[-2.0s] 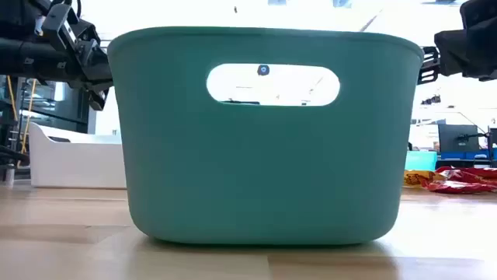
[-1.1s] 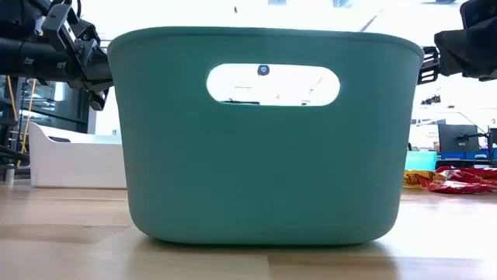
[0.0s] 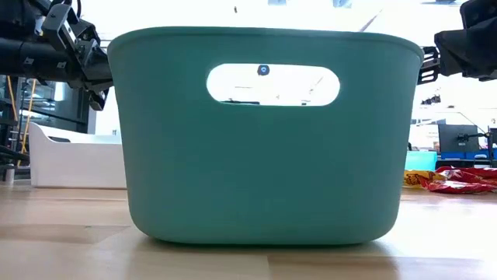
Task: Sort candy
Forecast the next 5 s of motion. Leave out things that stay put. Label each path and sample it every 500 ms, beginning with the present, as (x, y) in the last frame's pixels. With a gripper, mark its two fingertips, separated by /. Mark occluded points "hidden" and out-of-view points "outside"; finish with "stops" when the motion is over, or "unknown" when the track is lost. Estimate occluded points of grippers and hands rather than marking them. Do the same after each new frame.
yellow candy packet: hidden hidden hidden hidden hidden hidden hidden (101, 88) (108, 103) hidden hidden
left gripper: (140, 97)/(151, 84) (132, 81)/(151, 68) (172, 51)/(196, 37) (129, 134)/(162, 128) (133, 155)/(156, 153) (138, 177)/(149, 177) (140, 140)/(148, 138) (113, 98)/(121, 95) (111, 93)/(121, 90) (106, 74)/(141, 70) (186, 26)/(187, 2)
right gripper: (384, 87)/(377, 74) (384, 87)/(377, 74) (384, 87)/(377, 74) (384, 87)/(377, 74) (384, 87)/(377, 74) (384, 87)/(377, 74) (384, 87)/(377, 74) (384, 87)/(377, 74) (384, 87)/(377, 74) (384, 87)/(377, 74) (408, 96)/(396, 70)

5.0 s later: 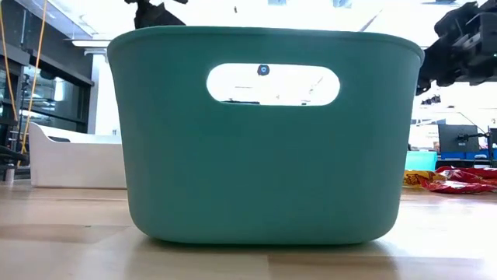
yellow candy packet: (419, 178) (419, 178) (419, 178) (419, 178) (419, 178) (417, 176) hidden hidden hidden (221, 1) (160, 53)
left gripper: (186, 26)/(187, 2) outside outside outside outside outside (175, 16)/(172, 0) (237, 0)/(229, 0) (239, 0)/(235, 0) (224, 0)/(221, 0) (154, 48)/(162, 46)
right gripper: (408, 96)/(396, 70) (410, 76)/(404, 4) (385, 65)/(363, 19) (405, 117)/(374, 107) (408, 167)/(383, 163) (405, 172)/(395, 170) (303, 37)/(300, 31) (268, 0)/(266, 0) (252, 0)/(252, 0) (272, 0)/(269, 0) (291, 0)/(288, 0)

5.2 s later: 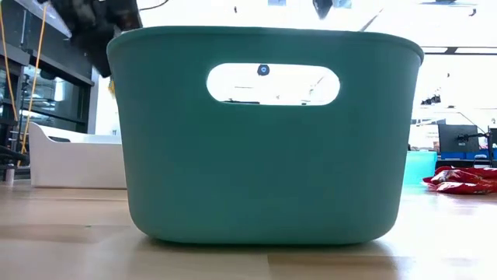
yellow candy packet: hidden hidden hidden hidden hidden hidden (123, 131) (198, 19) (203, 23) (151, 68) hidden
left gripper: (111, 79)/(126, 76) (112, 103)/(132, 100) (112, 126)/(138, 123) (113, 149)/(144, 146) (113, 176)/(136, 175) (119, 177)/(126, 177) (122, 124)/(129, 122) (194, 19)/(195, 15) (198, 23)/(199, 19) (148, 59)/(155, 56) (112, 73)/(136, 70)
right gripper: (299, 0)/(297, 0) (298, 0)/(296, 0) (296, 0)/(296, 0) (295, 0)/(295, 0) (295, 0)/(295, 0) (295, 0)/(295, 0) (295, 0)/(295, 0) (283, 0)/(283, 0) (243, 6)/(246, 0) (260, 19)/(260, 4) (290, 29)/(287, 11)

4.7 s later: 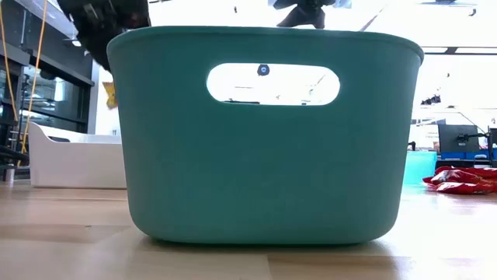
left gripper: (118, 79)/(128, 76) (107, 68)/(141, 65) (140, 48)/(175, 35) (146, 45)/(179, 33) (171, 37)/(195, 22) (195, 30)/(211, 11) (199, 29)/(212, 12) (198, 29)/(212, 14) stops
right gripper: (276, 26)/(273, 6) (298, 31)/(297, 14) (359, 58)/(346, 43) outside outside outside outside outside outside outside outside

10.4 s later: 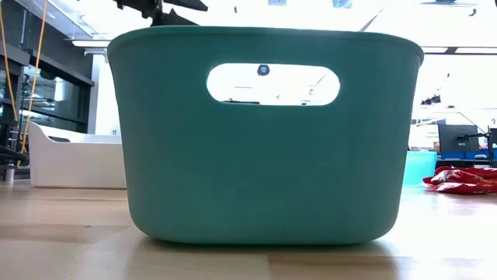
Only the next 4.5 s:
yellow candy packet: hidden hidden (287, 22) (254, 3) (247, 1) (221, 4) (196, 8) hidden hidden hidden
left gripper: (202, 26)/(208, 9) (198, 12)/(191, 0) (222, 12)/(215, 0) (244, 10)/(237, 0) (239, 13)/(234, 1) (215, 14)/(211, 4) (190, 15)/(189, 8) (148, 52)/(162, 43) (106, 88)/(136, 78) outside
right gripper: outside outside (292, 20)/(291, 15) (262, 1)/(262, 0) (265, 0)/(266, 0) (279, 0)/(281, 0) (293, 0)/(297, 0) (301, 11)/(298, 2) (308, 21)/(299, 5) (312, 26)/(303, 9)

